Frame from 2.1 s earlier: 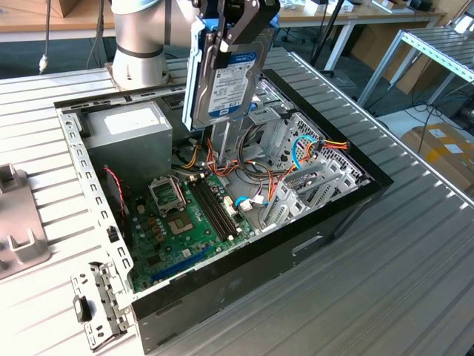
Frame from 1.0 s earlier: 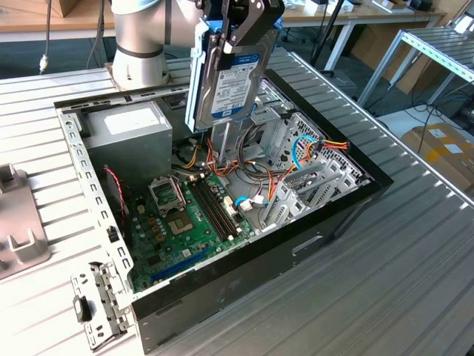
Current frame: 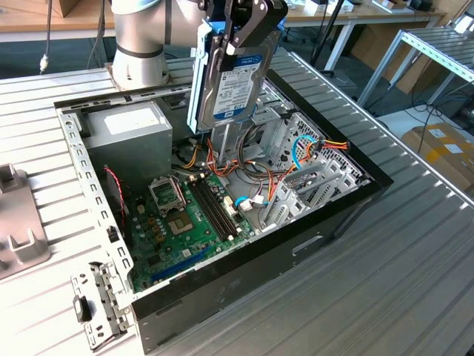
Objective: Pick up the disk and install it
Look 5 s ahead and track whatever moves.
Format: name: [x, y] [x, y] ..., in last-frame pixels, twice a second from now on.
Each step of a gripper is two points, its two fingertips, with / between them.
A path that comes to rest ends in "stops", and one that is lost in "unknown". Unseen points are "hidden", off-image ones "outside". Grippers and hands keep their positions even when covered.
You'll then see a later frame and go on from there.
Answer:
hard disk in blue caddy: [231, 76] [233, 78] [235, 79] [237, 80] [238, 82] [240, 83] [241, 84] [242, 85] [244, 86] [245, 88] [247, 89]
gripper: [216, 58]/[227, 70] [218, 59]/[229, 72] [219, 60]/[231, 73] [222, 62]/[233, 75] [223, 63]/[235, 76] [224, 65]/[236, 78] [226, 66]/[238, 79] [227, 67]/[239, 80] [228, 68]/[241, 81] [230, 69]/[242, 83] [231, 71]/[244, 84]

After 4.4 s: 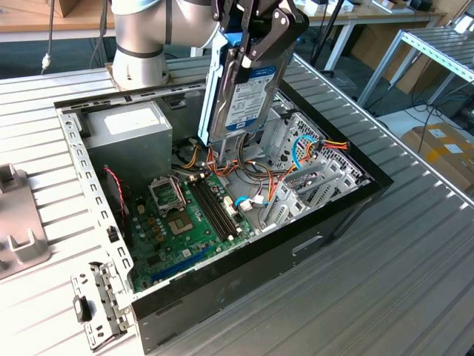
hard disk in blue caddy: [245, 88] [246, 89] [248, 90] [249, 91] [250, 92] [252, 93] [253, 94] [255, 96] [256, 97] stops
gripper: [230, 69]/[242, 82] [231, 70]/[243, 84] [233, 72]/[245, 85] [234, 73]/[247, 87] [236, 74]/[248, 88] [237, 76]/[250, 89] [239, 77]/[251, 91] [240, 78]/[253, 92] [241, 79]/[254, 93] [243, 80]/[256, 94] [244, 81]/[257, 96]

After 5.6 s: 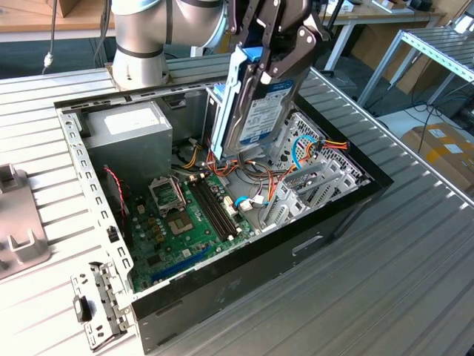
hard disk in blue caddy: [259, 101] [261, 102] [262, 104] [263, 105] [266, 108] [268, 110] [271, 113] [273, 115] [274, 116] [276, 118] [277, 119]
gripper: [246, 83]/[259, 97] [247, 84]/[261, 99] [249, 86]/[262, 100] [251, 88]/[265, 102] [254, 90]/[267, 105] [256, 92]/[270, 107] [259, 95]/[273, 110] [261, 97]/[275, 112] [262, 98]/[277, 114] [264, 100]/[278, 115] [266, 101]/[280, 117]

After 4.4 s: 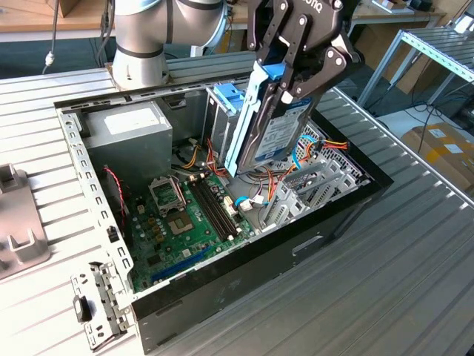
hard disk in blue caddy: [276, 117] [277, 119] [279, 120] [280, 122] [282, 124] [284, 126] [286, 128] [288, 130] [290, 132] [293, 135] [295, 138]
gripper: [264, 100]/[278, 115] [266, 101]/[280, 117] [267, 103]/[282, 118] [270, 105]/[284, 121] [272, 107]/[286, 123] [274, 109]/[289, 125] [277, 111]/[292, 127] [279, 113]/[294, 130] [282, 116]/[297, 132] [285, 119]/[301, 136] [287, 121]/[303, 138]

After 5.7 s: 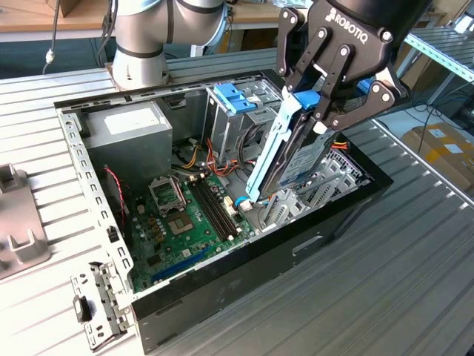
hard disk in blue caddy: [298, 142] [301, 144] [303, 146] [304, 148] [307, 151] [312, 156] [318, 164] [328, 175] [334, 173] [339, 170] [344, 167]
gripper: [291, 125]/[307, 142] [293, 127]/[309, 144] [295, 129]/[312, 146] [297, 131]/[314, 149] [300, 134]/[316, 152] [303, 137]/[320, 155] [313, 147]/[331, 166] [323, 156]/[342, 176] [329, 154]/[347, 174] [338, 151]/[356, 170] [343, 148]/[361, 166]

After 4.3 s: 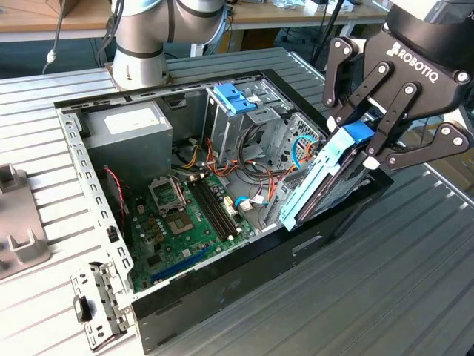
hard disk in blue caddy: [337, 171] [342, 168] [347, 165] [349, 165] [354, 163] [360, 159] [361, 152] [362, 147] [363, 142] [366, 139] [368, 137]
gripper: [333, 153]/[352, 172] [341, 149]/[360, 167] [344, 146]/[362, 165] [346, 146]/[363, 164] [351, 144]/[369, 162] [358, 139]/[376, 156] [360, 133]/[377, 149] [361, 128]/[378, 144] [363, 124]/[379, 140] [366, 121]/[382, 136] [369, 119]/[385, 133]

